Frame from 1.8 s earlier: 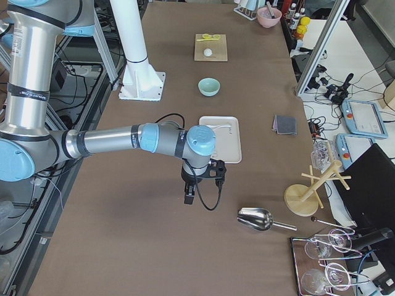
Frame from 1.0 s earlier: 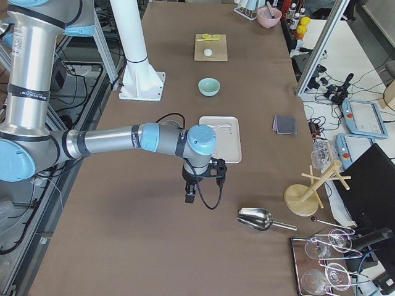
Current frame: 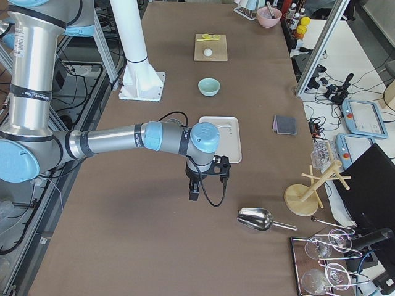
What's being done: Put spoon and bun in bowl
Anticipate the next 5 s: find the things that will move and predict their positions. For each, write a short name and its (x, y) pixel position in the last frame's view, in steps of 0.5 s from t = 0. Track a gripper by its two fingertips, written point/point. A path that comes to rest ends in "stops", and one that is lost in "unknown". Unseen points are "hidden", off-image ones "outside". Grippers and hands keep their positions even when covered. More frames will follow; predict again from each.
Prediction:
white bun: (208, 52) (208, 52) (208, 52) (208, 52) (208, 52) (208, 52) (208, 52) (208, 52) (208, 52) (210, 56) (213, 62)
left gripper: (193, 200)/(194, 196) (211, 188)/(211, 184) (225, 176)/(225, 172) (232, 165)/(232, 161) (236, 155)/(236, 151) (234, 147)/(233, 143) (234, 146)/(234, 143) (235, 146)/(234, 142) (235, 146)/(235, 142) (236, 143)/(236, 140) (238, 139)/(238, 136)
right gripper: outside outside outside outside (225, 35)/(229, 30) (213, 48)/(218, 43) (210, 51)/(214, 46) (206, 54)/(211, 49) (207, 53)/(210, 50) (210, 56)/(212, 53) (213, 63)/(215, 59)

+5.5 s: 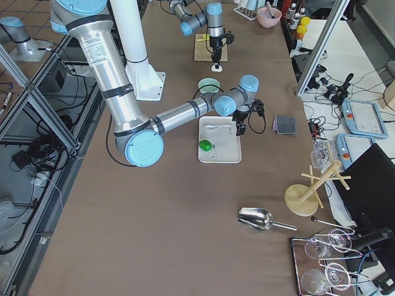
white bun: (217, 68) (214, 74) (211, 80) (208, 85) stops
white spoon: (217, 127) (217, 127) (217, 127) (217, 127) (217, 127) (217, 127) (222, 118) (227, 108) (233, 99) (228, 85) (223, 83)
left gripper: (240, 136)/(239, 132) (235, 133)/(235, 129) (231, 130)/(230, 126) (226, 127)/(226, 123) (224, 129)/(223, 125) (222, 132)/(221, 128) (227, 121)/(226, 118) (232, 110)/(232, 108) (238, 99)/(237, 97) (232, 87)/(231, 84) (229, 84)/(228, 81)
right gripper: (217, 68)/(218, 65) (216, 72)/(219, 68) (216, 76)/(219, 71) (216, 80)/(220, 74) (218, 79)/(222, 73) (220, 78)/(224, 72) (223, 71)/(227, 66) (226, 64)/(231, 59) (230, 58)/(235, 53) (237, 42)/(244, 37) (241, 36)/(247, 31)

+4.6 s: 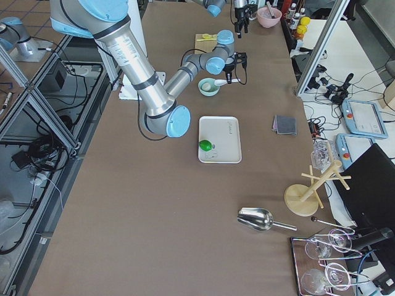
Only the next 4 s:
white spoon: (226, 81) (223, 83) (219, 85) stops
left gripper: (230, 83)/(229, 81) (229, 84)/(228, 81) (228, 85)/(227, 82) (229, 94)/(228, 90) (238, 138)/(237, 134) (246, 181)/(246, 177) (238, 193)/(237, 189) (228, 204)/(228, 199) (223, 210)/(223, 205)
right gripper: (239, 38)/(246, 33) (241, 35)/(248, 30) (243, 33)/(249, 28) (244, 30)/(251, 25) outside outside outside outside outside

